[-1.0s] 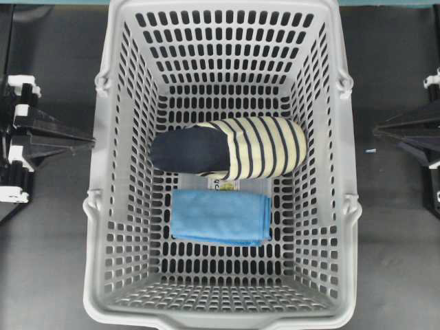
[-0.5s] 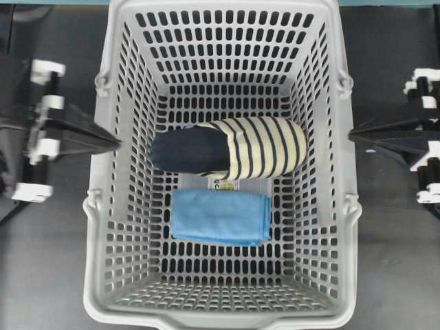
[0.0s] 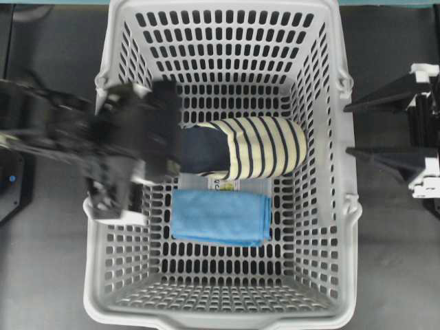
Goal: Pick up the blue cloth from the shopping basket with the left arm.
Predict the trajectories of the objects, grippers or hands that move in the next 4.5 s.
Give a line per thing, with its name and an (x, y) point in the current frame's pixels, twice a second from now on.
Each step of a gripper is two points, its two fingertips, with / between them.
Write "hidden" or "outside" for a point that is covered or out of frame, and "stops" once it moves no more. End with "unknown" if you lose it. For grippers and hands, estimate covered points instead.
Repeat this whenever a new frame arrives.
blue cloth: (220, 217) (220, 217) (220, 217) (219, 213) (217, 203) (215, 196) (213, 194) (207, 194) (202, 196) (202, 196)
robot's left gripper: (188, 168)/(187, 173) (235, 171)/(229, 228) (239, 201)/(231, 251) (227, 218)/(225, 231) (240, 210)/(238, 222) (231, 179)/(229, 193) (229, 175)/(228, 190) (225, 180)/(224, 194) (218, 178)/(217, 192) unknown
robot's right gripper: (361, 156)/(359, 103) (362, 154)/(360, 100) (362, 155)/(361, 101) (362, 157)/(361, 104) (368, 157)/(366, 104) (380, 152)/(377, 96) (387, 153)/(384, 97) (399, 153)/(395, 96) (398, 154)/(394, 98) unknown

